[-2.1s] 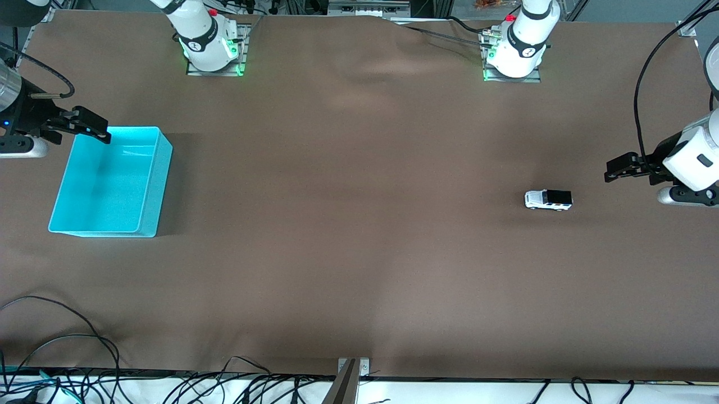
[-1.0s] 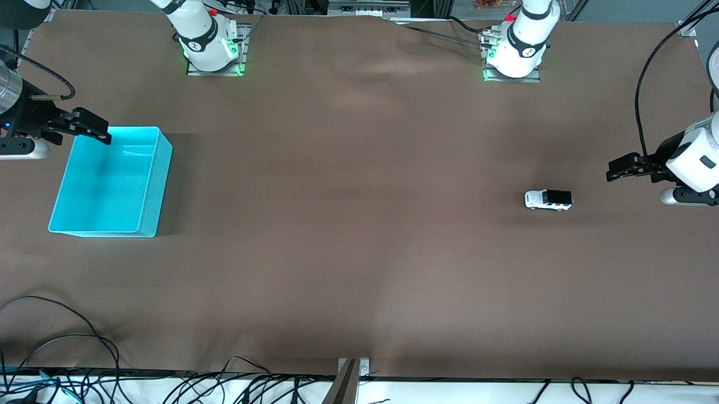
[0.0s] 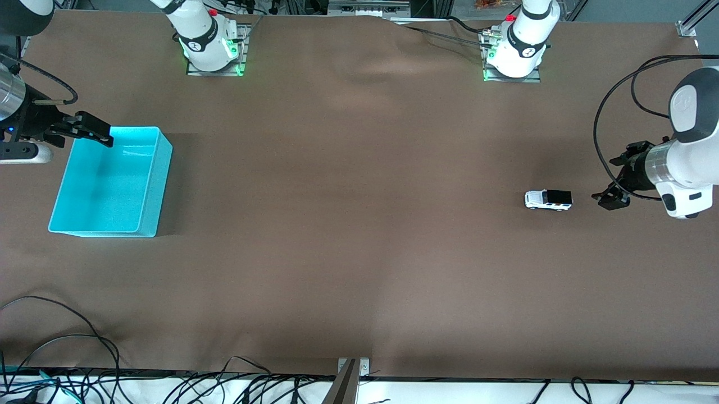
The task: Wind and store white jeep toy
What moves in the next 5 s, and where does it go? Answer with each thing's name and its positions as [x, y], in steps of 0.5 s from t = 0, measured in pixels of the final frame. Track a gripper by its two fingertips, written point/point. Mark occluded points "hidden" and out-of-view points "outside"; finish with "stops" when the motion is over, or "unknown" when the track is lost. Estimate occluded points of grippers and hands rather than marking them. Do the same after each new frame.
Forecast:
white toy jeep with black roof: [548, 200] [548, 200] [548, 200] [548, 200] [548, 200] [545, 199] [526, 198] [501, 192] [495, 191] [504, 193] [524, 195]
robot's left gripper: [595, 196]/[611, 164] [580, 208]/[582, 175] [571, 211]/[567, 181] [562, 213]/[557, 184] [555, 214]/[551, 187] [552, 209]/[550, 194] [535, 208]/[533, 192] [500, 199]/[499, 184] [495, 199]/[494, 184] [503, 200]/[501, 185] [528, 203]/[526, 187]

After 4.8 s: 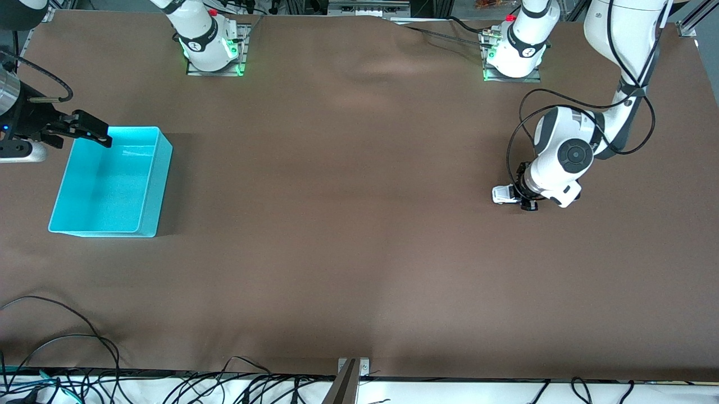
white toy jeep with black roof: [516, 194] [537, 195] [555, 195] [559, 195] [545, 195] [501, 193] [446, 191] [379, 189] [311, 189] [242, 188] [192, 187]
robot's left gripper: [518, 202]/[516, 187] [540, 203]/[538, 188] [560, 203]/[558, 188] [571, 204]/[569, 188] [593, 215]/[592, 186] [623, 223]/[626, 191] [644, 227]/[661, 197] [658, 217]/[694, 197] [652, 212]/[693, 200] [639, 205]/[680, 201] [636, 199]/[678, 199]

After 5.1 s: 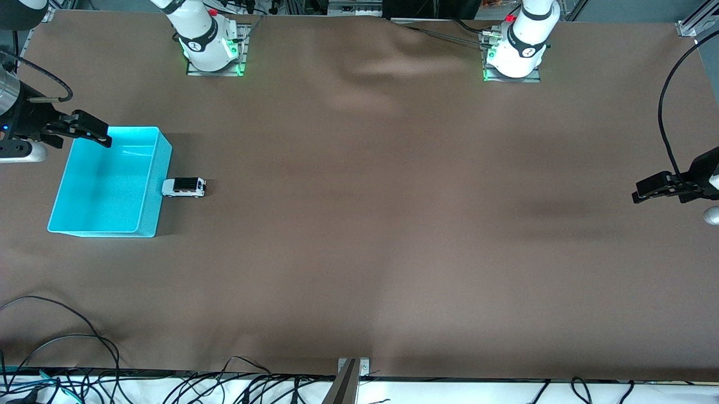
robot's left gripper: [636, 198]/[679, 198] [634, 190]/[681, 191] [630, 189]/[675, 190] [626, 171]/[670, 172] [631, 174]/[676, 175] [631, 173]/[676, 174] [613, 171]/[658, 174] [610, 170]/[655, 173] stops
robot's right gripper: [63, 144]/[107, 143] [63, 144]/[107, 143] [63, 144]/[107, 143] [63, 144]/[107, 143] [65, 142]/[108, 141] [64, 138]/[107, 138] [74, 143]/[116, 143] [102, 153]/[140, 153] [131, 160]/[165, 160] [150, 161]/[181, 162] [162, 167]/[188, 178]

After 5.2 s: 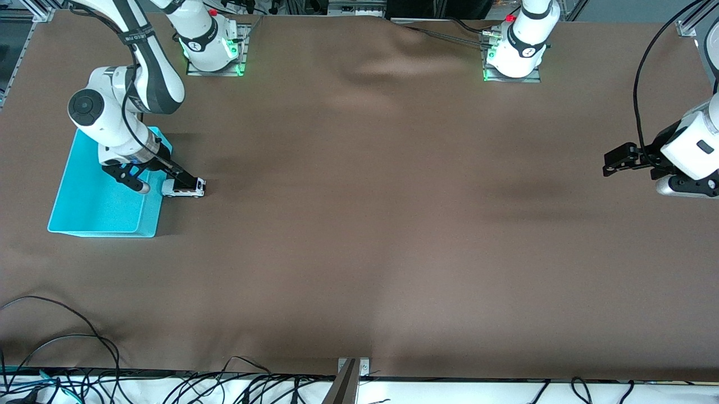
white toy jeep with black roof: [184, 187] [184, 187] [184, 187] [184, 187] [184, 187] [184, 188] [185, 187] [182, 184] [161, 176] [140, 168] [116, 162]
robot's right gripper: [167, 168]/[189, 182] [177, 166]/[192, 187] [184, 169]/[193, 192] [187, 172]/[194, 196] [181, 175]/[186, 198] [184, 180]/[187, 196] [185, 183]/[188, 196] [186, 178]/[190, 191] [172, 170]/[182, 182] [135, 162]/[148, 171] [96, 152]/[112, 158]

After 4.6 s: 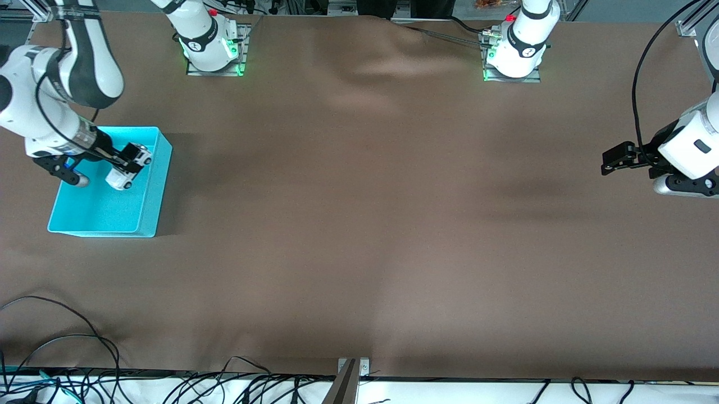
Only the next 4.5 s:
white toy jeep with black roof: [129, 166] [113, 161] stops
robot's right gripper: [123, 160]/[137, 169] [97, 152]/[113, 158] [103, 158]/[119, 163] [102, 158]/[123, 165] [82, 144]/[111, 154] [80, 146]/[112, 156] [61, 137]/[93, 148] [61, 131]/[98, 137] [80, 140]/[119, 148] [81, 142]/[121, 149]

